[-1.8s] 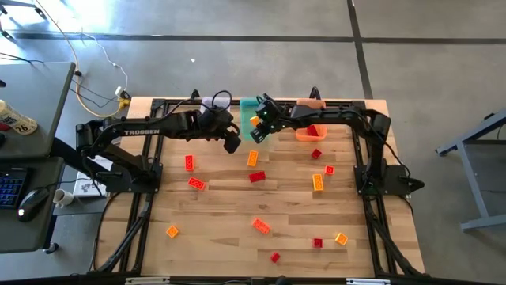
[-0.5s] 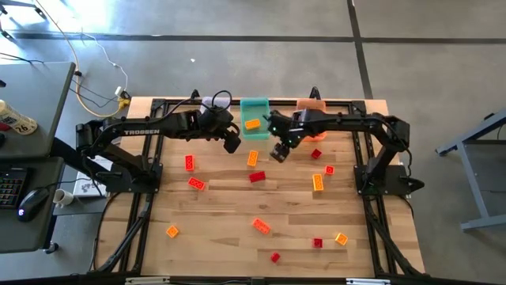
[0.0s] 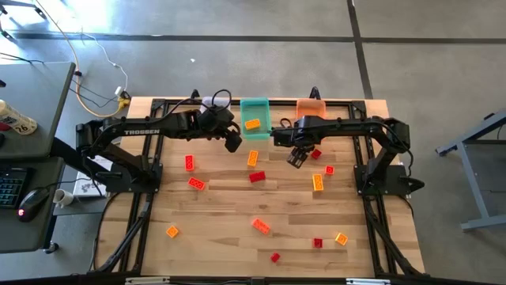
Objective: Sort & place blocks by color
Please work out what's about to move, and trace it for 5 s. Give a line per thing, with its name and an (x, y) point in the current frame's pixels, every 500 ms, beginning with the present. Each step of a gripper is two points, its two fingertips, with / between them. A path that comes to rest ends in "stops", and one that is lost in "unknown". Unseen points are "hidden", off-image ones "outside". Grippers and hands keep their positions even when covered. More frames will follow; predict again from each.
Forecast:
robot's right gripper: (303, 152)/(309, 143) (312, 151)/(319, 143) (318, 156)/(325, 149) (314, 157)/(321, 151) (312, 156)/(320, 148) (312, 158)/(319, 151) (319, 161)/(323, 158) (320, 163)/(329, 156) (321, 165)/(329, 160) (319, 164)/(323, 161) (300, 141)/(304, 138)

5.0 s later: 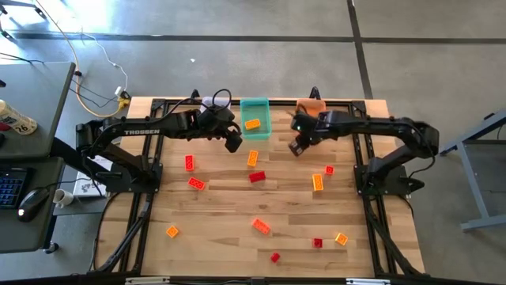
robot's left gripper: (233, 125)/(241, 133) (232, 129)/(239, 138) (234, 135)/(240, 144) (230, 142)/(235, 151) (225, 144)/(230, 154) (217, 147)/(222, 158) (204, 162)/(205, 174) (199, 170)/(196, 181) (201, 174)/(196, 186) stops
robot's right gripper: (300, 141)/(304, 138) (308, 123)/(313, 120) (307, 129)/(311, 126) (306, 130)/(311, 127) (306, 130)/(312, 125) (304, 131)/(311, 125) (304, 122)/(312, 116) stops

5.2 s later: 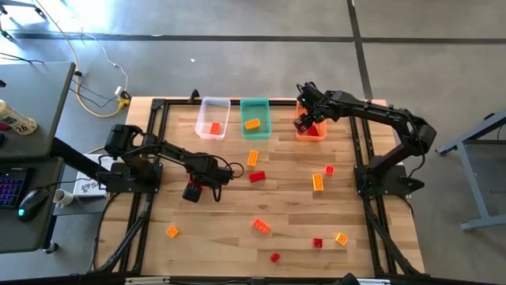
long orange-red brick: (197, 184) hidden hidden (216, 128) (211, 114) (208, 112) (207, 112) (207, 114) (208, 124) stops
robot's left gripper: (199, 176)/(195, 186) (199, 182)/(197, 186) (210, 161)/(210, 166) (213, 134)/(215, 138) (211, 116)/(215, 120) (207, 116)/(210, 119) (205, 116)/(210, 120) (206, 116)/(212, 120) (206, 114)/(214, 120) stops
robot's right gripper: (304, 120)/(312, 115) (302, 124)/(310, 118) (296, 133)/(303, 128) (290, 144)/(297, 139) (287, 156)/(294, 152) (285, 166)/(293, 162) (291, 178)/(300, 176) (300, 189)/(310, 186) (310, 187)/(320, 184) (320, 181)/(331, 177) (315, 185)/(325, 183)

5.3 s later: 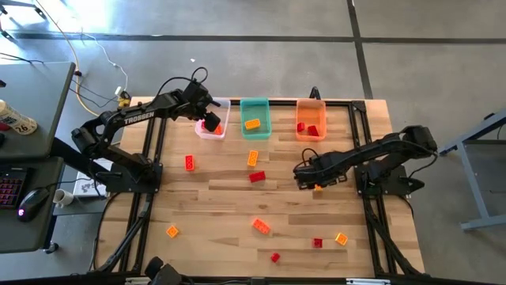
long yellow brick: (318, 182) (318, 182) hidden hidden hidden hidden (254, 155) (253, 155) (253, 152) (251, 142) (250, 133)
robot's left gripper: (207, 112)/(214, 118) (207, 112)/(214, 118) (208, 113)/(215, 119) (220, 127)/(225, 133) (238, 142)/(239, 148) (250, 149)/(249, 153) (254, 150)/(253, 154) (255, 151)/(254, 156) (255, 151)/(255, 154) (253, 140)/(253, 144) (248, 124)/(251, 127)
robot's right gripper: (313, 184)/(323, 182) (313, 187)/(320, 186) (297, 185)/(302, 184) (276, 176)/(280, 176) (261, 170)/(264, 169) (253, 161)/(255, 160) (250, 161)/(252, 159) (249, 159)/(250, 157) (249, 160)/(251, 157) (250, 158)/(256, 153) (255, 153)/(262, 148)

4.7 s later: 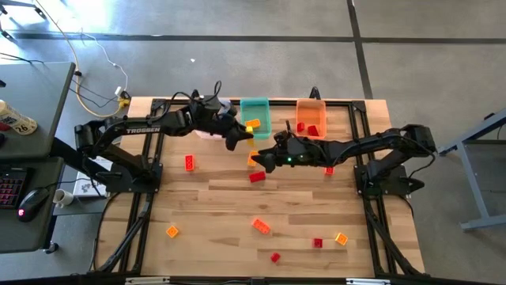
long yellow brick: (250, 136) (250, 131) (251, 125) (251, 127) (252, 130) stops
robot's left gripper: (251, 132)/(252, 135) (247, 122)/(250, 126) (250, 123)/(253, 127) (249, 119)/(252, 122) (247, 118)/(253, 124) (246, 109)/(251, 115) (233, 116)/(238, 123) (221, 125)/(226, 133) stops
robot's right gripper: (252, 157)/(258, 152) (256, 150)/(263, 145) (257, 147)/(265, 142) (257, 149)/(265, 144) (257, 152)/(264, 146) (258, 160)/(262, 150) (259, 166)/(261, 154) (259, 175)/(259, 164) (259, 182)/(259, 171) (260, 183)/(260, 172) (260, 181)/(260, 176)

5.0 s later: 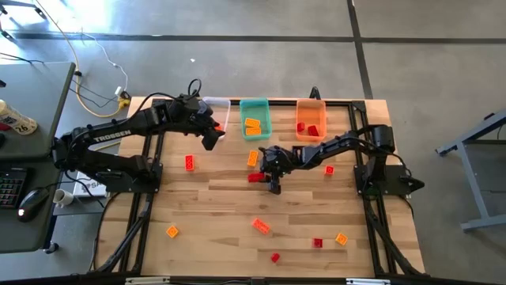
long red brick: (256, 177) (257, 180) (263, 165) (279, 135) (303, 115) (310, 118) (313, 120) (312, 123) (311, 126) hidden hidden
robot's left gripper: (219, 125)/(224, 133) (217, 126)/(222, 134) (213, 127)/(218, 135) (211, 126)/(216, 134) (209, 124)/(216, 132) (209, 121)/(216, 129) (212, 119)/(219, 126) (216, 122)/(222, 130) (216, 126)/(224, 134) (229, 140)/(231, 154) (235, 160)/(232, 177)
robot's right gripper: (260, 181)/(260, 176) (261, 185)/(261, 180) (265, 169)/(267, 165) (279, 138)/(283, 135) (306, 121)/(312, 119) (314, 123)/(319, 122) (314, 125)/(319, 124) (312, 123)/(320, 121) (302, 116)/(310, 113) (287, 120)/(295, 118) (281, 132)/(289, 131)

